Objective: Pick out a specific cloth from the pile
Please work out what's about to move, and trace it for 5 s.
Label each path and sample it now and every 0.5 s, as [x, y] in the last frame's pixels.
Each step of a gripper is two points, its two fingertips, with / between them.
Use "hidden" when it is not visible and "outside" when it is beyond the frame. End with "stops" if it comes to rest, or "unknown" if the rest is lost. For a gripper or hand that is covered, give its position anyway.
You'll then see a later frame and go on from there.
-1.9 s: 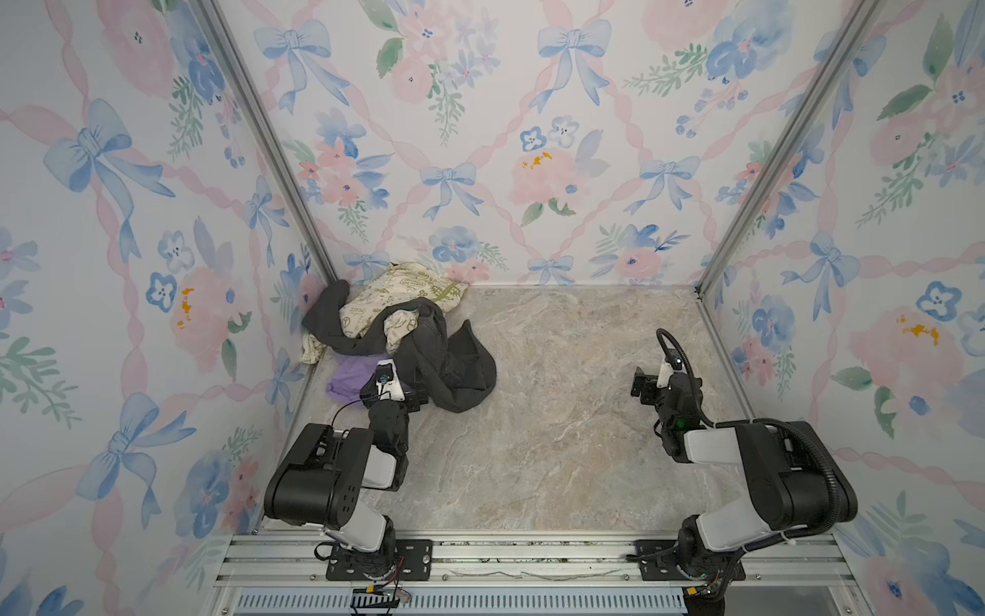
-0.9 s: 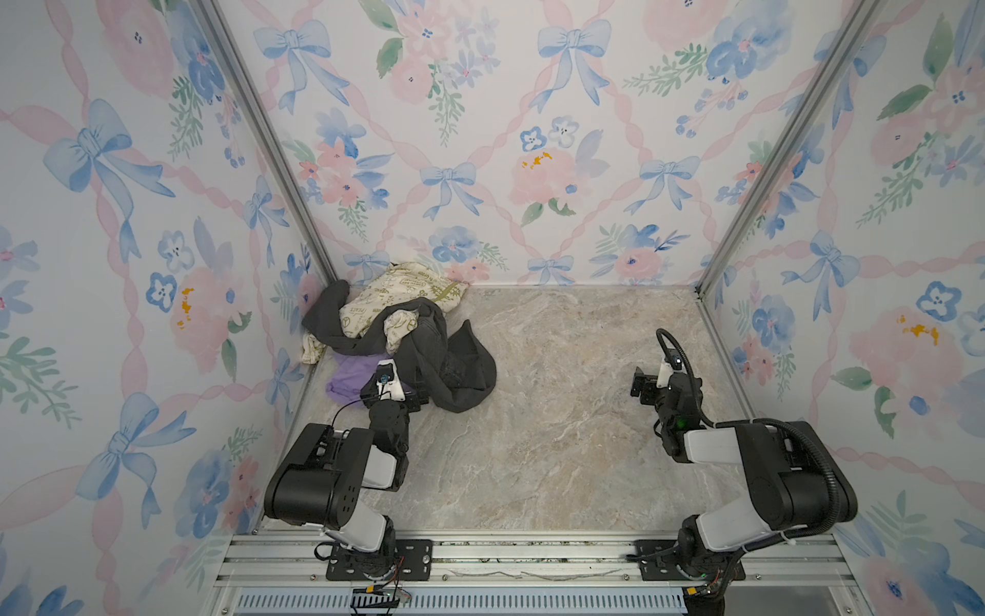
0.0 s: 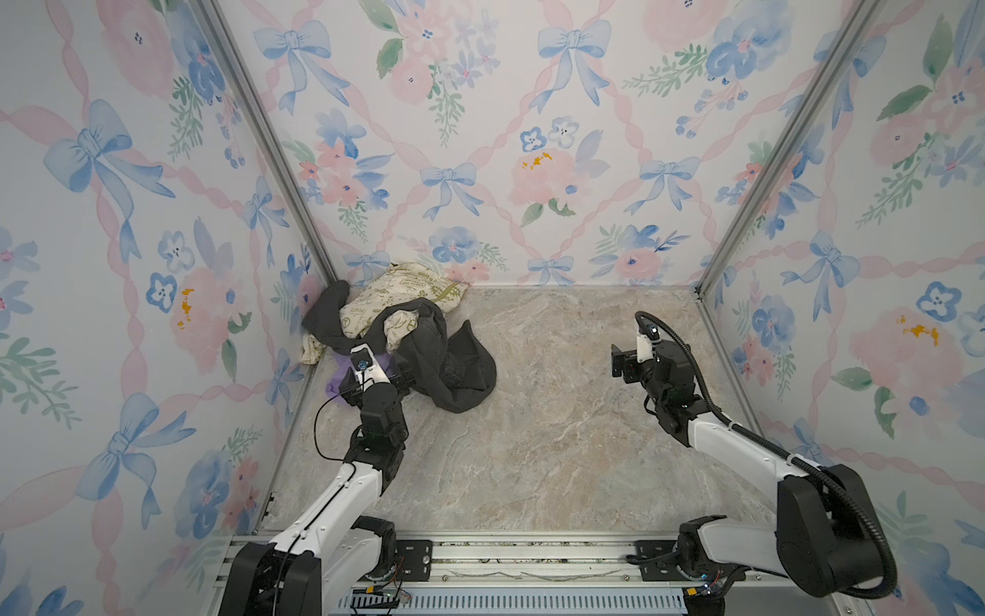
purple cloth: [365, 374] [365, 374] [365, 374] [366, 374] [366, 371] [365, 367] [366, 360] [365, 328] [365, 313] [425, 310] [450, 346]
left gripper: [348, 380]/[405, 368] [348, 382]/[386, 377] [363, 385]/[391, 393] [371, 382]/[393, 390] [374, 372]/[389, 379] [377, 360]/[383, 365] [371, 331]/[377, 336] [352, 283]/[360, 290] [346, 220]/[354, 226] [446, 216]/[454, 216] [489, 280]/[504, 278]
right gripper: [614, 354]/[670, 354] [568, 330]/[616, 323] [500, 383]/[540, 370] [486, 404]/[527, 388] [487, 405]/[528, 390] [491, 402]/[531, 388] [488, 397]/[528, 383] [480, 393]/[520, 377] [477, 385]/[517, 371] [486, 368]/[526, 357] [519, 343]/[561, 333]

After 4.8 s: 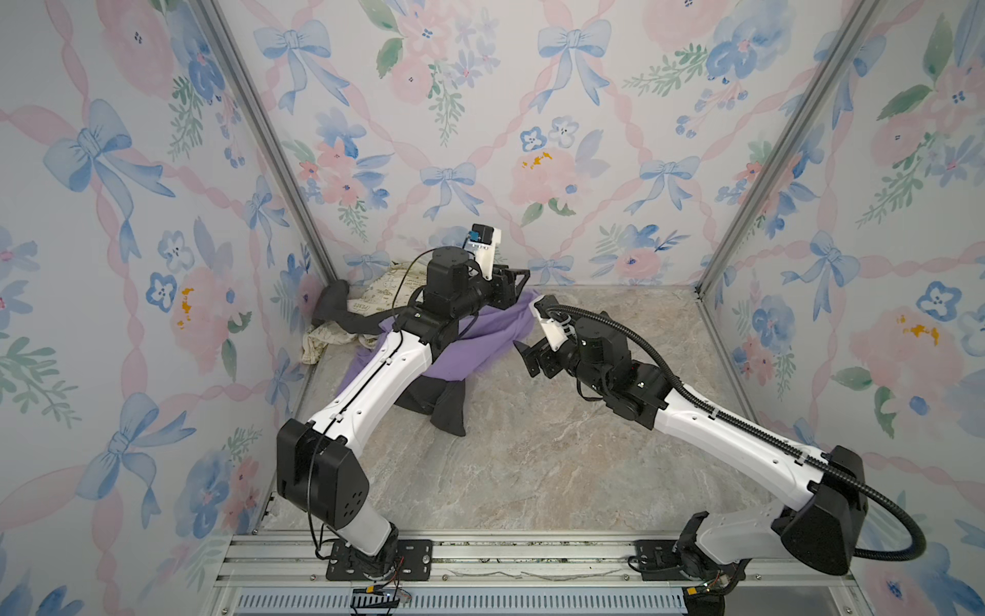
purple cloth: [449, 343] [450, 351] [451, 356] [451, 356] [451, 356] [451, 356] [451, 356] [448, 355] [435, 339] [461, 323] [505, 323]
left gripper: [516, 276]/[529, 273] [450, 286]/[466, 285] [401, 316]/[419, 322] [399, 334]/[415, 347] [398, 328]/[414, 342] [395, 332]/[410, 344] [387, 351]/[402, 360] [385, 342]/[395, 348] [386, 302]/[392, 308] [452, 268]/[458, 273] [514, 256]/[522, 260]
right gripper: [516, 345]/[557, 334] [524, 339]/[567, 330] [524, 340]/[567, 331] [514, 349]/[556, 339] [514, 352]/[556, 341] [516, 353]/[557, 342] [516, 354]/[557, 343] [516, 354]/[557, 343] [517, 352]/[559, 342] [542, 337]/[582, 330] [570, 322]/[606, 320]

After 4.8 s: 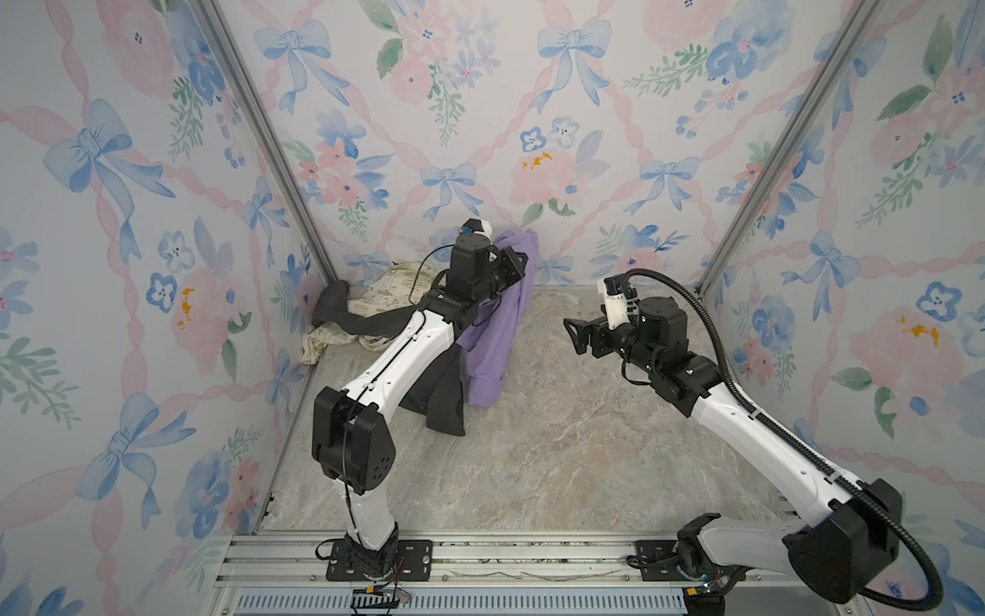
purple cloth: [494, 316] [522, 335] [551, 355] [576, 356] [598, 329] [619, 302] [640, 300] [633, 348] [628, 354] stops
left gripper: [519, 254]/[525, 259] [508, 259]/[517, 262] [497, 265]/[509, 266] [490, 268]/[504, 268] [487, 268]/[502, 268] [485, 268]/[500, 268] [485, 266]/[499, 266] [483, 266]/[499, 266] [470, 271]/[486, 271] [431, 297]/[453, 293] [376, 359]/[416, 350]
right gripper: [565, 322]/[605, 319] [578, 322]/[608, 322] [591, 322]/[612, 326] [607, 309]/[621, 315] [629, 278]/[639, 282] [651, 246]/[657, 249] [653, 239]/[659, 242] [657, 311]/[663, 314] [649, 347]/[663, 356] [653, 329]/[678, 345] [667, 330]/[708, 342]

